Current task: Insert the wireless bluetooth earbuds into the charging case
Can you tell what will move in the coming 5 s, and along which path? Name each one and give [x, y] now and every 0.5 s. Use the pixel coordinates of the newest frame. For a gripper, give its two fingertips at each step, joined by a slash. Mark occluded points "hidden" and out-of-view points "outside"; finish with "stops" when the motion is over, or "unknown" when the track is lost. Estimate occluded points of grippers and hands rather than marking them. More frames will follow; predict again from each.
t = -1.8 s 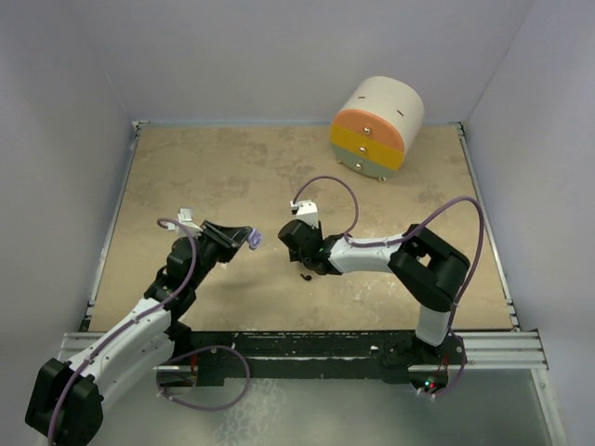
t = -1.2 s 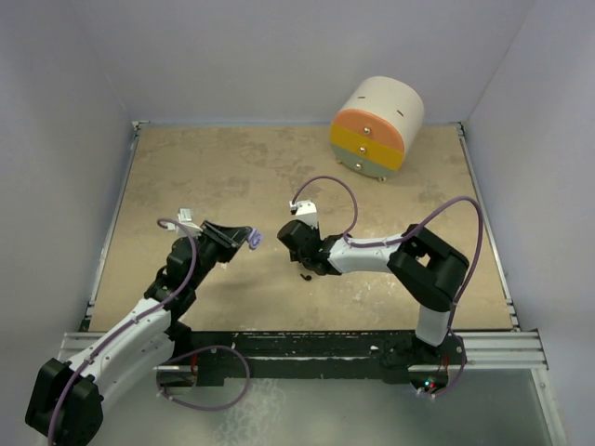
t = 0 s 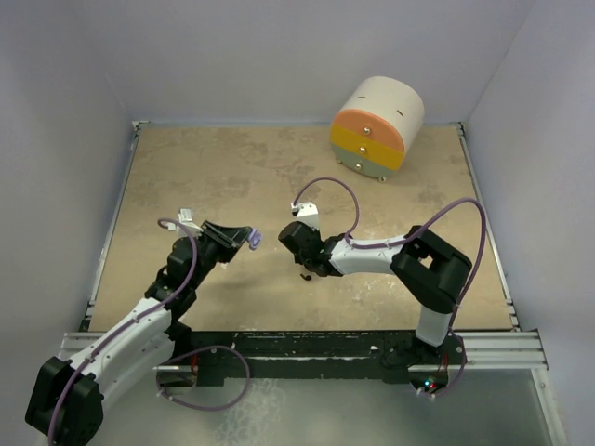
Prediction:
purple charging case: [254, 238] [255, 237] [262, 232] [270, 222] [271, 214] [273, 213] [275, 213] [275, 212] [276, 211] [278, 211] [276, 202]
robot's left gripper: [247, 231]/[249, 228] [247, 231]/[249, 228] [255, 226]/[257, 222] [265, 213]/[265, 210] [266, 206]/[266, 203] [269, 205]/[268, 202] [271, 206]/[270, 203] [271, 205]/[271, 201] [272, 204]/[271, 201] stops
robot's right gripper: [300, 252]/[305, 251] [304, 256]/[308, 255] [286, 214]/[289, 213] [274, 205]/[278, 204] [276, 204]/[279, 202] [276, 200]/[279, 199] [276, 200]/[279, 199] [277, 205]/[280, 204] [278, 205]/[281, 205] [284, 200]/[290, 199] [291, 209]/[314, 209]

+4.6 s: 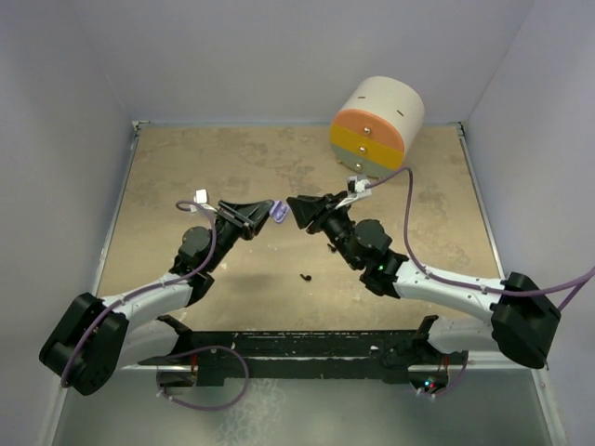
purple charging case: [278, 211] [276, 199] [276, 189] [280, 194] [275, 204] [265, 210] [261, 208] [258, 205] stops
robot's left gripper: [272, 204]/[272, 201] [268, 193]/[267, 189] [266, 184]/[265, 180] [270, 194]/[270, 189] [270, 202]/[269, 197] [255, 215]/[255, 211] [248, 201]/[250, 197] [248, 204]/[253, 198] [229, 200]/[240, 187] [233, 213]/[246, 203] [234, 221]/[246, 211]
robot's right gripper: [289, 197]/[297, 195] [294, 220]/[321, 221] [282, 219]/[311, 214] [275, 214]/[304, 207] [278, 209]/[308, 205] [299, 206]/[329, 207] [296, 200]/[327, 201] [309, 214]/[339, 217] [316, 225]/[347, 230] [326, 230]/[357, 235] [334, 239]/[363, 243]

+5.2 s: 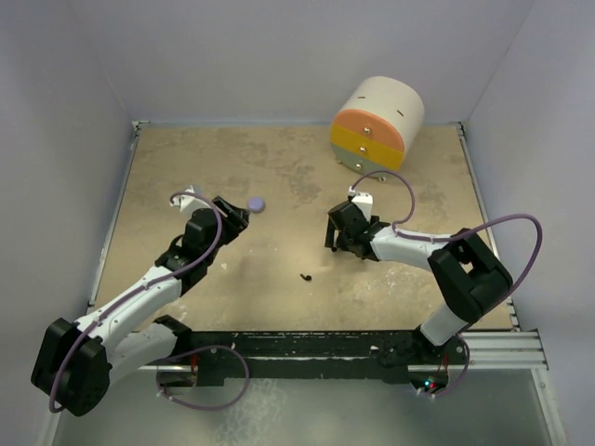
robot's left gripper: [234, 221]/[247, 211] [233, 225]/[246, 215] [254, 222]/[264, 215] [267, 220]/[275, 214] [271, 218]/[278, 213] [274, 219]/[279, 215] [280, 217]/[283, 215] [281, 217]/[283, 215] stops
robot's right gripper: [333, 239]/[360, 242] [336, 237]/[353, 239] [328, 227]/[343, 227] [286, 216]/[300, 211] [281, 225]/[293, 217] [277, 225]/[289, 216] stops

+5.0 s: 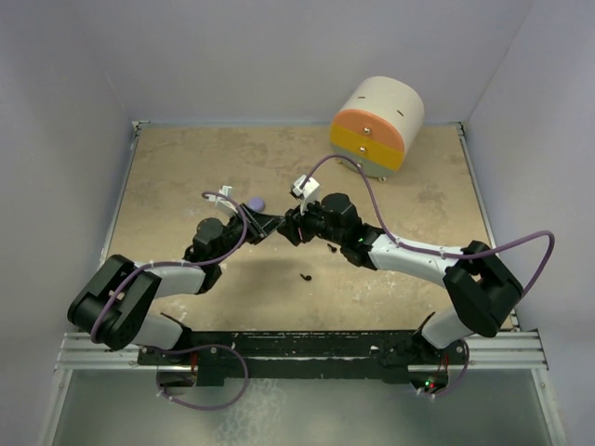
black charging case: [285, 224] [285, 224] [287, 223] [288, 222] [288, 221] [285, 220] [270, 220] stops
robot's left gripper: [284, 221]/[286, 219] [283, 220]/[285, 218] [281, 218]/[283, 216] [281, 216]/[283, 214] [282, 216]/[284, 214] [282, 214]/[283, 211] [265, 213]/[266, 211] stops
robot's right gripper: [278, 228]/[288, 218] [277, 230]/[290, 216] [288, 230]/[308, 214] [298, 224]/[322, 215] [295, 221]/[320, 214] [292, 218]/[317, 212] [299, 232]/[323, 227] [308, 259]/[331, 257] [324, 250]/[344, 251] [327, 249]/[341, 248] [330, 246]/[340, 246]

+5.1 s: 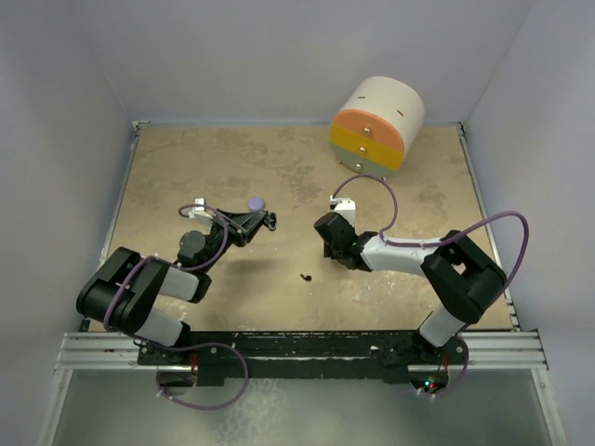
robot's left gripper: [265, 215]/[265, 212] [265, 215]/[264, 212] [265, 215]/[264, 212] [265, 215]/[264, 212] [265, 215]/[264, 212] [265, 215]/[264, 212] [264, 217]/[264, 214] [265, 216]/[264, 214] [265, 217]/[264, 215] [266, 219]/[265, 216] [268, 226]/[268, 223]

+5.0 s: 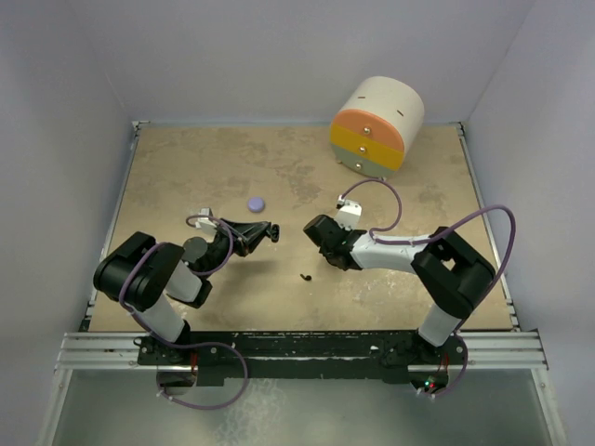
robot's right gripper: [329, 246]/[335, 247] [328, 246]/[335, 248] [329, 247]/[335, 249] [330, 253]/[332, 254] [313, 229]/[314, 229] [298, 211]/[299, 211] [303, 224]/[304, 223] [299, 232]/[300, 232] [290, 235]/[291, 235] [281, 235]/[281, 235] [280, 237]/[281, 236]

